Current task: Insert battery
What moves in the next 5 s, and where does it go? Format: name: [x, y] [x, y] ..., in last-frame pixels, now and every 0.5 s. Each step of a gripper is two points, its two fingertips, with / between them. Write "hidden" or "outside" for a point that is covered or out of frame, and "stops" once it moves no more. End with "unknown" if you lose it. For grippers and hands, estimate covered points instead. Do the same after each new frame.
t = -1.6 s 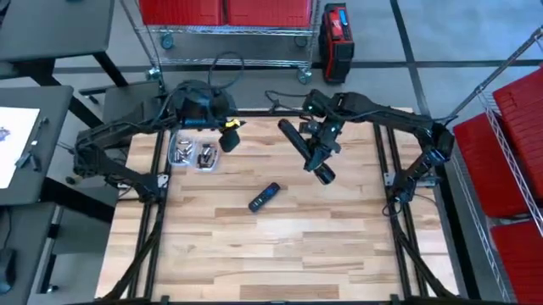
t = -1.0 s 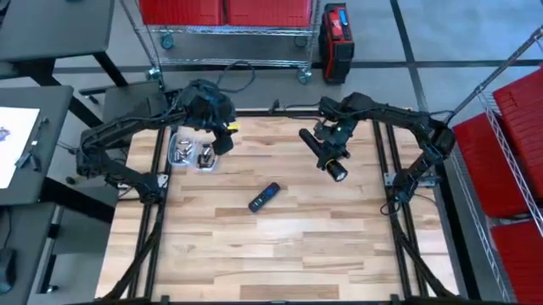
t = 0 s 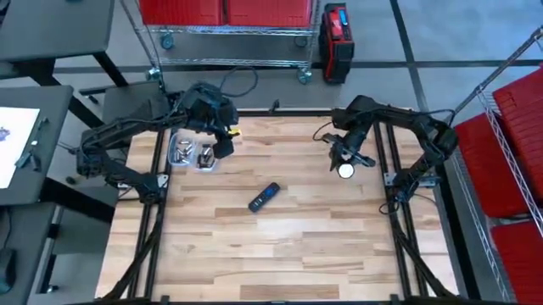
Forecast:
black flashlight: [343, 161] [336, 157] [326, 139] [322, 116] [340, 136] [357, 151] [360, 153] [360, 153] [360, 153] stops
right gripper: [331, 170]/[348, 164] [328, 168]/[343, 161] [319, 151]/[332, 145] [313, 126]/[325, 126] [332, 141]/[344, 142] [352, 156]/[363, 156] [355, 162]/[366, 161] [355, 162]/[366, 161] [355, 162]/[367, 161] [355, 158]/[368, 157] [347, 154]/[364, 151]

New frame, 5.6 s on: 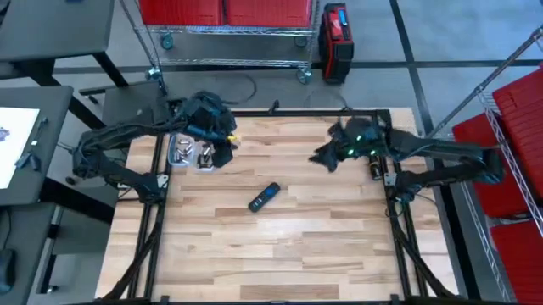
black remote control: [264, 197] [264, 197] [264, 197] [267, 200] [269, 201] [270, 200] [288, 186] [302, 181] [296, 191] [292, 194] [290, 191]
left gripper: [238, 147]/[235, 138] [245, 176]/[243, 169] [238, 195]/[237, 187] [255, 202]/[252, 193] [264, 203]/[260, 195] [266, 202]/[262, 194] [262, 202]/[259, 193] [256, 200]/[254, 190] [255, 199]/[253, 189] [255, 197]/[254, 187] [260, 193]/[260, 182]
right gripper: [309, 159]/[316, 151] [279, 182]/[289, 173] [277, 187]/[284, 179] [275, 190]/[284, 182] [273, 197]/[279, 186] [269, 201]/[277, 193] [284, 190]/[289, 181] [300, 187]/[300, 176] [297, 196]/[297, 185] stops

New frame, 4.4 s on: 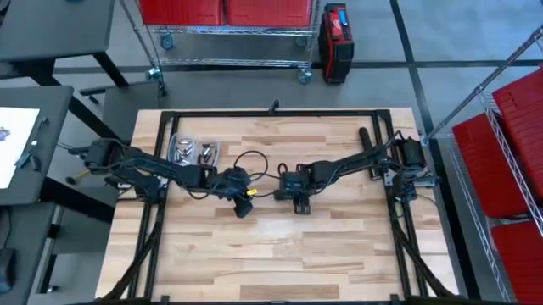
black remote control: [292, 194] [291, 192] [289, 190] [288, 189] [287, 189] [287, 176] [288, 170] [288, 169] [287, 170] [287, 173] [283, 179]
left gripper: [254, 198]/[253, 188] [259, 194]/[259, 183] [265, 189]/[265, 178] [276, 191]/[278, 180] [280, 191]/[281, 186] [282, 179]/[283, 173] [284, 173]/[284, 167] [286, 172]/[286, 166] [285, 173]/[285, 167] [284, 175]/[284, 169] [281, 182]/[281, 175]
right gripper: [295, 199]/[295, 188] [294, 198]/[296, 187] [294, 197]/[296, 186] [291, 196]/[294, 186] [288, 195]/[293, 184] [300, 175]/[301, 158] [295, 174]/[294, 156] [289, 176]/[289, 163] [292, 176]/[294, 166] [295, 179]/[296, 169] [294, 181]/[295, 172]

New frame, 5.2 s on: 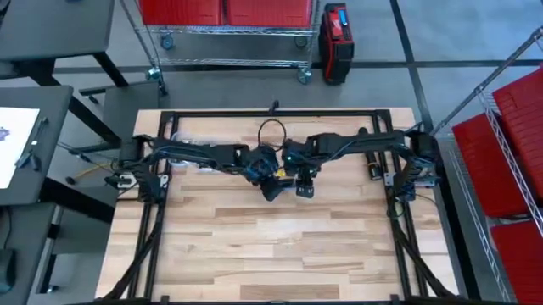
black remote control: [281, 183] [280, 191] [274, 194] [271, 186] [271, 186] [272, 187] [273, 187] [271, 188] [266, 184] stops
left gripper: [279, 186]/[279, 178] [276, 194]/[276, 185] [270, 198]/[267, 188] [267, 186]/[262, 178] [264, 175]/[259, 167] [265, 182]/[263, 173] [267, 189]/[267, 180] [266, 191]/[268, 181] [262, 188]/[264, 179] [239, 169]/[236, 162] [213, 160]/[210, 152]
right gripper: [294, 182]/[294, 174] [299, 183]/[300, 174] [301, 186]/[303, 175] [301, 183]/[303, 174] [287, 169]/[288, 159] [284, 177]/[284, 167] [280, 184]/[280, 175] [272, 193]/[273, 182] [271, 190]/[271, 179] [271, 175]/[275, 166] [284, 154]/[287, 145]

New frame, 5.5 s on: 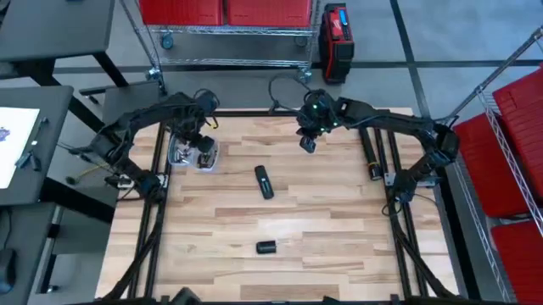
small silver battery: hidden hidden hidden hidden hidden hidden hidden [227, 119] [232, 137] [231, 153] [230, 159]
left gripper: [186, 151]/[183, 143] [183, 156]/[182, 148] [185, 157]/[182, 150] [186, 155]/[184, 150] [188, 154]/[185, 150] [197, 146]/[194, 143] [210, 135]/[208, 132] [224, 123]/[222, 120] [231, 139]/[229, 135] [229, 154]/[229, 151] [228, 160]/[228, 157]
right gripper: [297, 133]/[300, 125] [304, 123]/[306, 114] [302, 125]/[305, 115] [302, 125]/[305, 116] [302, 126]/[305, 117] [298, 135]/[300, 126] [292, 151]/[293, 141] [285, 166]/[286, 156] [271, 182]/[273, 173] [265, 186]/[268, 176] [261, 187]/[269, 179]

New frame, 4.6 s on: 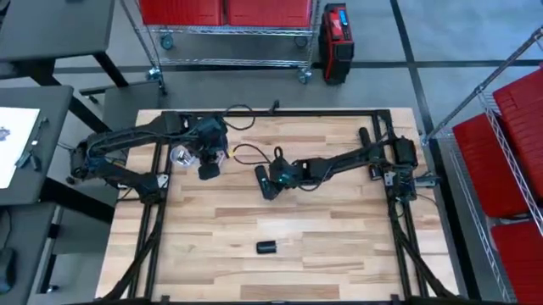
small silver battery: [231, 156] [230, 159] [234, 184] [234, 184] [234, 184] [234, 184] [234, 184] [235, 185] [237, 183] [241, 177] hidden
left gripper: [229, 158]/[229, 154] [228, 161]/[228, 158] [229, 162]/[230, 155] [229, 161]/[230, 154] [228, 164]/[229, 156] [229, 173]/[231, 165] [231, 182]/[232, 175] [234, 188]/[233, 181] [237, 184]/[235, 180] [244, 178]/[243, 174] [258, 174]/[257, 169]
right gripper: [264, 187]/[267, 177] [260, 186]/[270, 180] [264, 189]/[270, 181] [268, 195]/[269, 185] [267, 195]/[267, 184] [300, 174]/[302, 162] [322, 167]/[326, 154] [325, 175]/[330, 163] [325, 175]/[330, 163] [324, 173]/[331, 161] [322, 171]/[329, 160]

